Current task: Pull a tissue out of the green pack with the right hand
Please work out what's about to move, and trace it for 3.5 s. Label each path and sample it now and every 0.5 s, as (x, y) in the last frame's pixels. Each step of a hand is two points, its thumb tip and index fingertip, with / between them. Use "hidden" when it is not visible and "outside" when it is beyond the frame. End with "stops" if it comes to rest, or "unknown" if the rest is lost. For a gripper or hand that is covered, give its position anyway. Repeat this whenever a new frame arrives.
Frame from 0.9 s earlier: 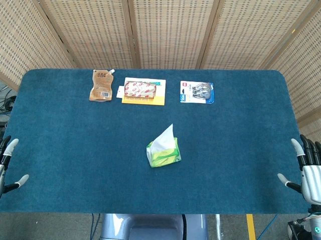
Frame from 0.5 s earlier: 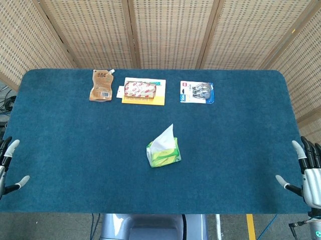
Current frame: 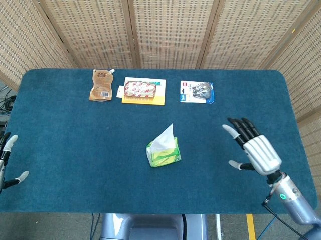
white tissue: (164, 140) (164, 140) (162, 141) (166, 140) (203, 104) (215, 123) (210, 153) (211, 155)
left robot hand: (28, 173)/(17, 136) (27, 167)/(15, 131) (28, 166)/(16, 130) (29, 167)/(17, 130) stops
right robot hand: (230, 162)/(223, 126) (179, 156)/(158, 124) (159, 144)/(151, 131) (163, 136)/(158, 127) (205, 97)/(202, 83) (211, 123)/(206, 110) (213, 151)/(202, 122) (235, 156)/(229, 122)

